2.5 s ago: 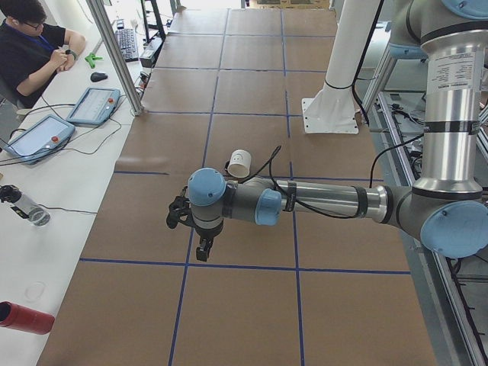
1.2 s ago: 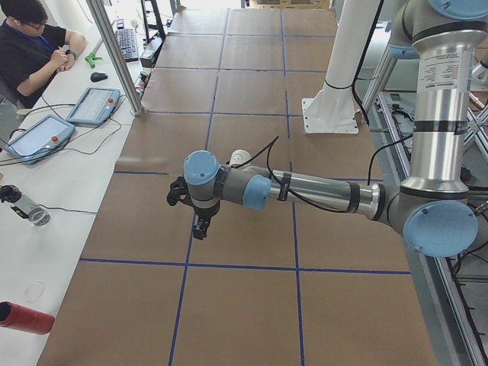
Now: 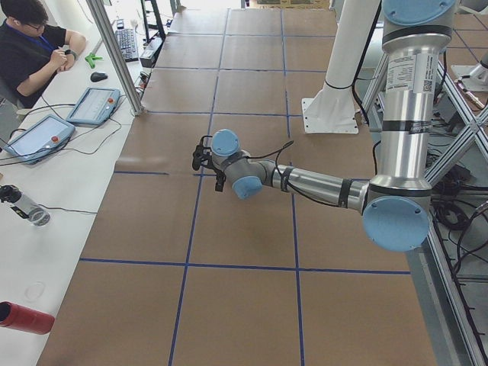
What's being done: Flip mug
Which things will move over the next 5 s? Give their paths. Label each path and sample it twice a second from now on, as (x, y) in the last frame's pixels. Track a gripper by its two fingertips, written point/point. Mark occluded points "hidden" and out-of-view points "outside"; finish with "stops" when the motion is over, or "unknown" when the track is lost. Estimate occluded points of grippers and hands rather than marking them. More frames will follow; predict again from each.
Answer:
white mug with black handle: hidden hidden hidden (239, 163) (239, 163) (239, 160) (242, 152) (244, 143) (246, 133) (249, 122) (251, 111)
robot gripper: (218, 191)/(220, 187) (228, 183)/(229, 178) (237, 175)/(237, 169) (239, 171)/(239, 164) (240, 166)/(240, 162) (241, 161)/(241, 158) (242, 152)/(242, 149) (244, 143)/(244, 140) (245, 133)/(246, 130) (247, 119)/(248, 116) (249, 106)/(250, 103)

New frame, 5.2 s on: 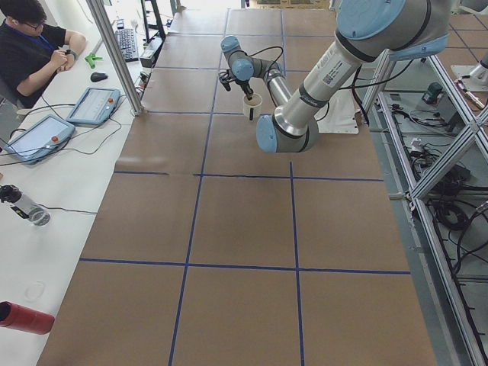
robot gripper: (249, 101)/(251, 98) (250, 102)/(252, 99) (252, 102)/(253, 98) (249, 102)/(249, 98) (229, 115)/(229, 112) (218, 151)/(219, 147) (213, 201)/(215, 196) (208, 251)/(211, 245) (206, 271)/(209, 264) stops

